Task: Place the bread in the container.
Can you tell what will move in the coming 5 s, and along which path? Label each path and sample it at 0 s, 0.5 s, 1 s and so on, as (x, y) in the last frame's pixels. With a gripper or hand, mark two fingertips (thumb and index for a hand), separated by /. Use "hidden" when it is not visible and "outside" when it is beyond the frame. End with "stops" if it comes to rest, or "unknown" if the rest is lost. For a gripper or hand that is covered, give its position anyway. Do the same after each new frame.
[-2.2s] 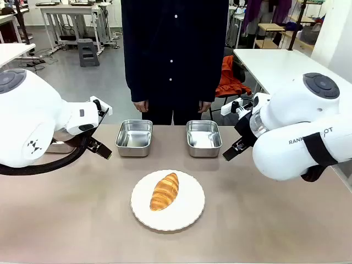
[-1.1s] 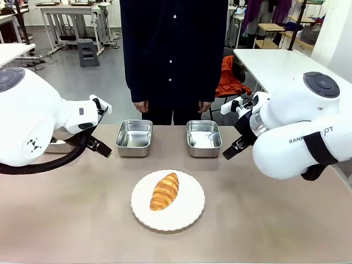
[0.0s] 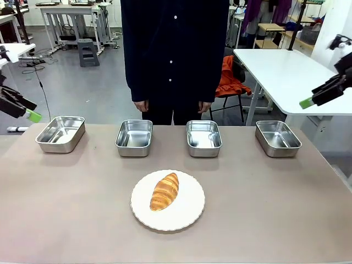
robot's left gripper: (44, 121)/(40, 109) (42, 122)/(38, 110) (1, 95)/outside outside (2, 76)/outside (8, 81)/outside stops
robot's right gripper: (311, 95)/(299, 106) (309, 96)/(297, 107) (341, 72)/(328, 80) outside/(346, 64) stops

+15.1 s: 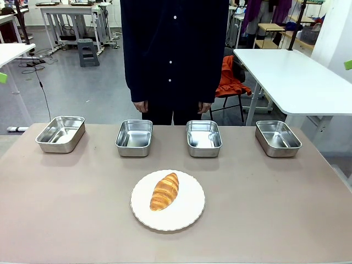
hand on the left: (146, 110)/(144, 112) (146, 110)/(144, 112) (146, 109)/(144, 112) (147, 109)/(144, 112) (147, 110)/(145, 112) (147, 110)/(145, 112) (147, 110)/(145, 112) (147, 110)/(145, 112) (147, 110)/(145, 112) (149, 110)/(147, 112) (154, 111)/(152, 113)
hand on the right: (200, 110)/(199, 113) (200, 110)/(199, 113) (200, 110)/(199, 113) (200, 110)/(199, 113) (200, 110)/(199, 113) (200, 110)/(199, 113) (200, 110)/(199, 113) (200, 110)/(199, 113) (200, 110)/(199, 113) (208, 111)/(209, 114) (226, 112)/(233, 117)

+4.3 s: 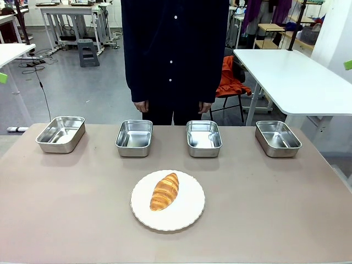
hand on the left: (147, 110)/(145, 112) (152, 110)/(150, 113) (157, 111)/(155, 113) (162, 111)/(160, 114) (166, 112)/(164, 114) (159, 112)/(157, 114) (147, 112)/(144, 114) stops
hand on the right: (200, 110)/(199, 113) (219, 112)/(224, 116) (237, 114)/(248, 119) (252, 116)/(268, 121) (252, 119)/(267, 121) (251, 118)/(268, 121) (250, 117)/(268, 121) stops
robot's right gripper: outside/(347, 66) outside/(347, 66) outside/(347, 66) outside/(347, 66) outside/(347, 66) outside/(347, 66) (347, 60)/(332, 66) (283, 79)/(261, 88) (281, 80)/(259, 89) (279, 82)/(256, 90) (263, 89)/(238, 96)

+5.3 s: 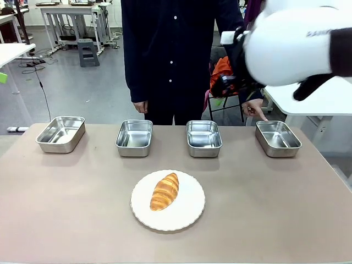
robot's right gripper: (243, 100)/(216, 104) (200, 144)/(169, 141) (185, 153)/(155, 147) (186, 160)/(156, 154) (184, 181)/(154, 172) (179, 186)/(152, 177) (175, 194)/(148, 186) (177, 198)/(150, 191) (178, 199)/(151, 192) (180, 199)/(154, 192) (173, 198)/(158, 194)

